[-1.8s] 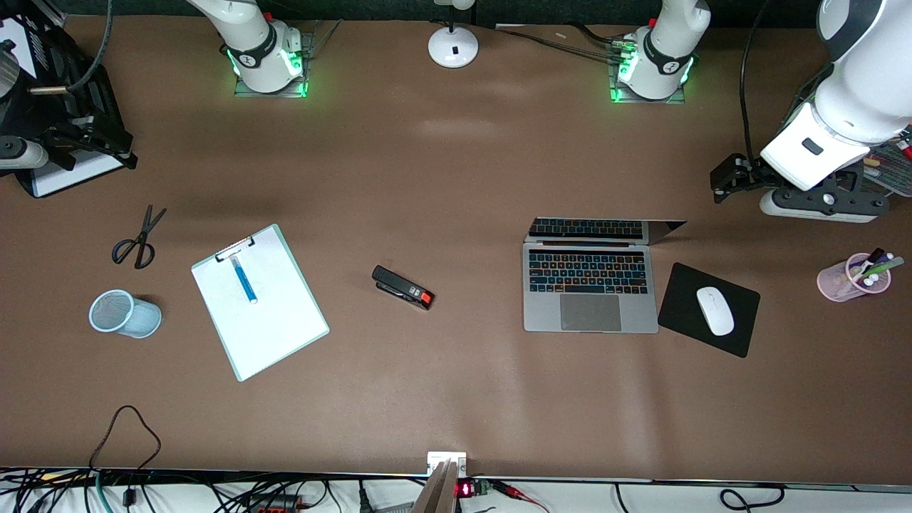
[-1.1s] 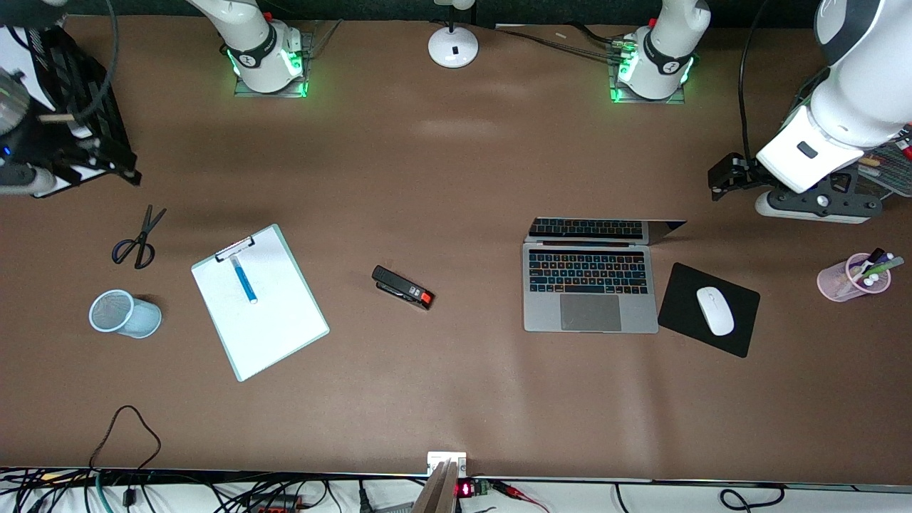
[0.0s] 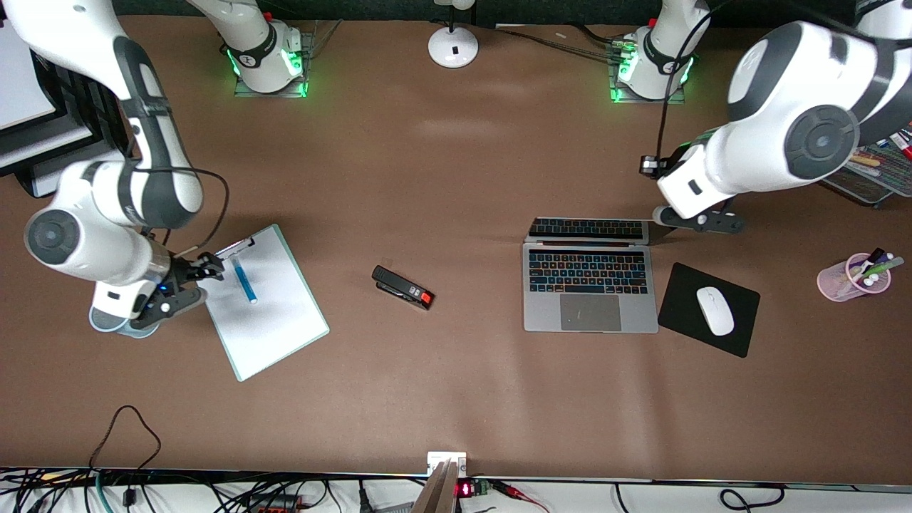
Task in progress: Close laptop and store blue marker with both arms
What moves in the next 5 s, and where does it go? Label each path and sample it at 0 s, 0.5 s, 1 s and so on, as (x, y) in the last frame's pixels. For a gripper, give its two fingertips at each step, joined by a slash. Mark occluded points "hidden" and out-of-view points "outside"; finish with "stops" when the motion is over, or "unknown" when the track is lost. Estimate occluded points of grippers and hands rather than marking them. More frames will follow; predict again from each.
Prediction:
blue marker: (244, 279) (244, 279) (244, 279) (244, 279) (236, 282) (200, 282) hidden (108, 309) stops
robot's left gripper: (652, 173)/(656, 174) (610, 194)/(610, 194) (608, 217)/(609, 217) (606, 252)/(606, 252) (599, 276)/(599, 276) (593, 296)/(593, 296) (581, 308)/(581, 308) (578, 310)/(578, 310) (596, 314)/(596, 314) (639, 274)/(640, 274) (657, 235)/(682, 238)
robot's right gripper: (183, 293)/(217, 277) (221, 306)/(247, 291) (243, 306)/(260, 295) (247, 304)/(257, 297) (246, 307)/(253, 303) (210, 312)/(217, 307) (163, 316)/(170, 309) (135, 321)/(141, 312) (107, 327)/(112, 318) (110, 318)/(115, 309) (101, 310)/(107, 301)

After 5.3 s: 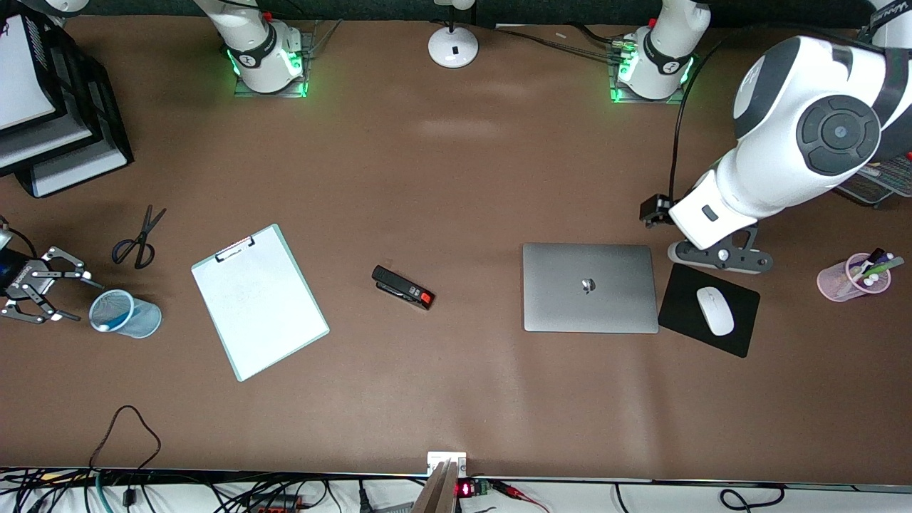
robot's left gripper: (649, 223)/(697, 230) (675, 201)/(730, 213) (730, 205)/(788, 211) (734, 186)/(793, 194) (716, 180)/(774, 191) (735, 183)/(794, 191) stops
robot's right gripper: (86, 318)/(104, 290) (85, 320)/(108, 281) (103, 311)/(129, 278) (122, 295)/(155, 274) (122, 253)/(166, 248) (113, 195)/(166, 199) (95, 160)/(149, 166) (84, 161)/(138, 168) stops

